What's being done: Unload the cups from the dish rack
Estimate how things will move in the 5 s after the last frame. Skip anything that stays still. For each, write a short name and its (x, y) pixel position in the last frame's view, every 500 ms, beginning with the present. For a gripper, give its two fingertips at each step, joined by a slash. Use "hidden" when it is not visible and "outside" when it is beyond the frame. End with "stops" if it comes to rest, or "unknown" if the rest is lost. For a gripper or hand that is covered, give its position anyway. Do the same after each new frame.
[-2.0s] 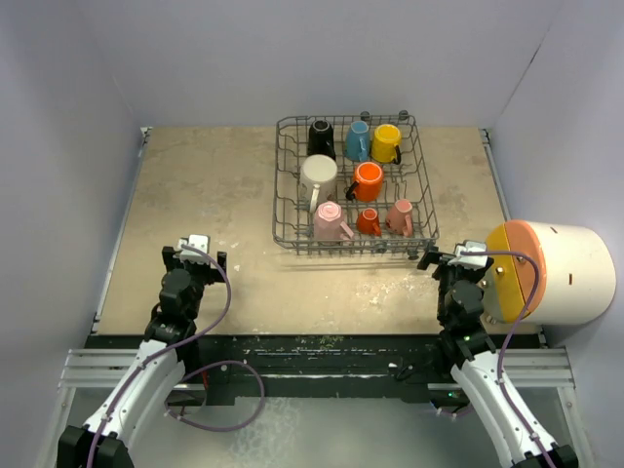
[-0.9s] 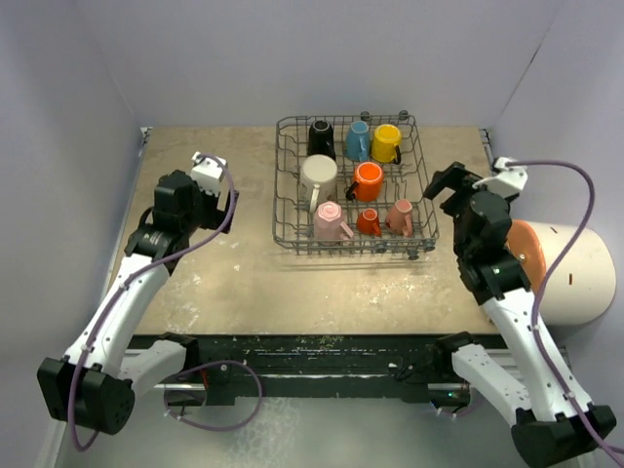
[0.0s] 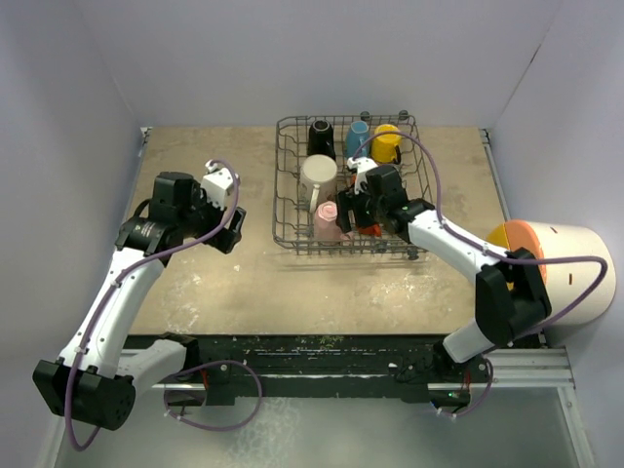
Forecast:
light pink faceted mug: (330, 222) (328, 218) (327, 215) (319, 194) (301, 195) (282, 224) (259, 238) (256, 223) (244, 193) (245, 173) (241, 172)
robot's left gripper: (210, 218)/(240, 236) (211, 215)/(240, 235) (210, 216)/(239, 235) (208, 213)/(238, 235) (224, 211)/(244, 250) (238, 207)/(251, 247) (242, 208)/(249, 228) (242, 207)/(244, 210) (231, 186)/(233, 187) (233, 170)/(236, 171) (227, 168)/(231, 170)
robot's right gripper: (337, 222)/(361, 213) (332, 230)/(347, 223) (332, 229)/(334, 228) (329, 200)/(333, 198) (302, 220)/(305, 221) (287, 244)/(287, 245) (266, 258)/(266, 259) (278, 231)/(283, 245) (345, 200)/(374, 214) (362, 208)/(394, 221) (362, 211)/(394, 223)

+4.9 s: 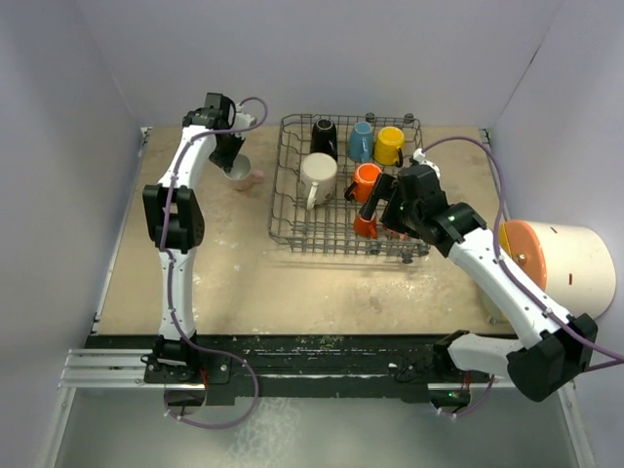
small red-orange cup: (366, 224) (366, 224) (366, 224) (366, 224) (366, 224) hidden (336, 192) (307, 203) (268, 215) (254, 219) (244, 205)
robot's left gripper: (228, 169)/(230, 170) (215, 154)/(239, 165) (198, 135)/(228, 150) (206, 168)/(233, 183) (208, 171)/(235, 185) (208, 170)/(236, 184) (221, 199)/(241, 220) (238, 196)/(248, 227) (246, 199)/(252, 227) (251, 206)/(251, 208) (238, 194)/(239, 194)
robot's right gripper: (363, 211)/(395, 223) (358, 218)/(391, 227) (355, 218)/(379, 221) (358, 223)/(375, 223) (356, 230)/(376, 230) (365, 234)/(370, 234) (360, 221)/(361, 221) (297, 213)/(298, 213) (266, 232)/(266, 233) (250, 239)/(250, 239) (262, 209)/(273, 220)

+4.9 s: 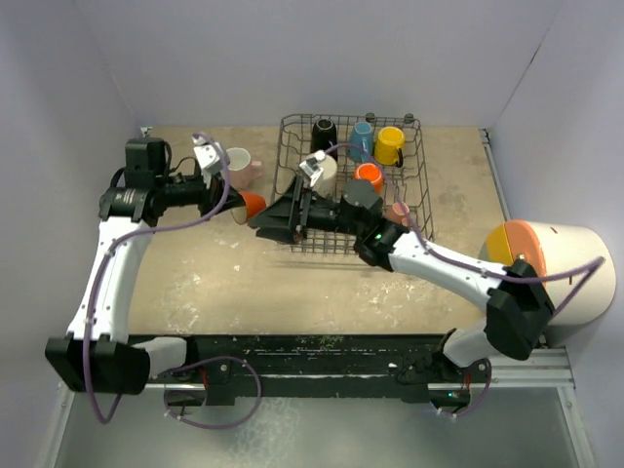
small red-orange cup: (249, 207) (217, 194) (208, 189) (210, 185) stops
salmon patterned mug: (397, 220) (397, 220) (397, 220) (397, 220) (397, 220) (397, 220) (397, 220) hidden hidden (362, 181) (311, 196)
robot's left gripper: (245, 198)/(245, 198) (196, 192)/(196, 193) (200, 190)/(200, 190) (199, 187)/(202, 187) (189, 172)/(206, 176) (182, 158)/(211, 169) (185, 182)/(213, 195) (189, 184)/(216, 196) (190, 184)/(217, 196) (203, 194)/(225, 212) (215, 194)/(232, 218)
robot's right gripper: (251, 219)/(258, 230) (344, 200)/(370, 213) (374, 219)/(407, 232) (382, 221)/(417, 234) (385, 224)/(419, 234) (391, 221)/(416, 227) (388, 224)/(405, 227) (383, 231)/(405, 234) (393, 234)/(397, 235) (382, 206)/(386, 206) (307, 208)/(310, 209)

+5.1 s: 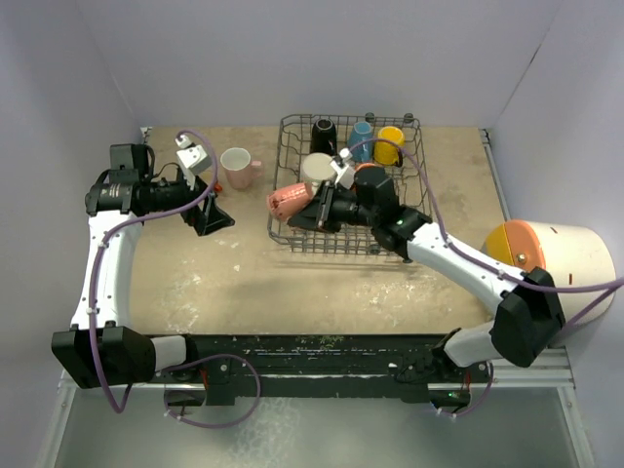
salmon patterned mug: (291, 202) (252, 203) (257, 212) (245, 211) (225, 213) (194, 220) (188, 220) (171, 208) (175, 204) (172, 211) (172, 212)
robot's left gripper: (219, 195)/(234, 220) (223, 192)/(236, 221) (228, 192)/(235, 215) (231, 194)/(233, 203) (225, 193)/(225, 194) (180, 217)/(182, 218) (177, 223)/(178, 223) (158, 211)/(160, 211) (159, 208)/(171, 207) (155, 205)/(186, 205) (188, 173)/(217, 183)
robot's right gripper: (290, 221)/(292, 222) (250, 225)/(250, 226) (255, 233)/(255, 234) (234, 234)/(233, 235) (258, 217)/(253, 230) (309, 205)/(329, 217) (328, 214)/(356, 225) (324, 215)/(352, 224) (318, 212)/(346, 221) (318, 212)/(345, 221) (316, 208)/(346, 216)

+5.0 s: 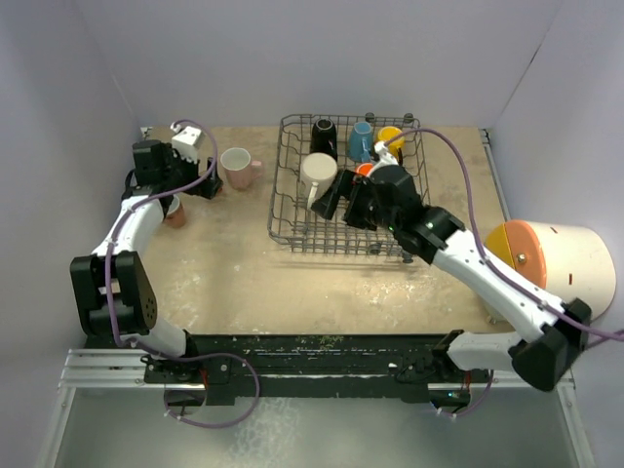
large cream floral mug with green interior: (318, 178) (318, 178) hidden hidden hidden hidden (309, 176) (286, 179) (270, 195) (263, 195) (251, 197)
robot's left gripper: (192, 172)/(220, 182) (190, 168)/(219, 178) (187, 176)/(217, 186) (188, 179)/(217, 190) (189, 180)/(218, 191) (190, 185)/(219, 197) (203, 189)/(228, 205) (232, 199)/(249, 225) (230, 199)/(242, 236) (230, 190)/(240, 223) (231, 184)/(238, 202)
robot's right gripper: (314, 205)/(344, 213) (297, 193)/(328, 195) (304, 198)/(322, 198) (312, 195)/(319, 195) (308, 196)/(323, 195) (316, 197)/(321, 197) (315, 180)/(320, 180) (293, 195)/(298, 197) (281, 208)/(284, 211) (275, 202)/(277, 206) (261, 210)/(262, 214)

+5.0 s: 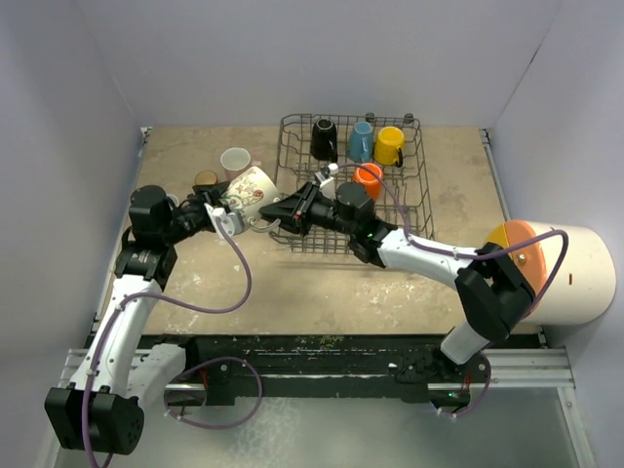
large cream floral mug with green interior: (251, 197) (251, 198) (232, 211) (220, 214) (228, 209) (232, 205) stops
robot's left gripper: (231, 183)/(238, 200) (228, 182)/(229, 184) (212, 202)/(213, 204) (207, 200)/(208, 201) (213, 198)/(214, 199) (217, 195)/(220, 197) (214, 183)/(227, 190) (178, 167)/(207, 179) (186, 182)/(212, 195) (187, 182)/(214, 195) (189, 185)/(216, 198)
robot's right gripper: (260, 211)/(261, 214) (256, 198)/(257, 215) (294, 178)/(305, 198) (334, 175)/(356, 192) (340, 180)/(363, 197) (348, 179)/(376, 194) (343, 176)/(370, 190) (338, 189)/(361, 200) (352, 200)/(368, 206) (357, 194)/(364, 196) (360, 191)/(363, 192)

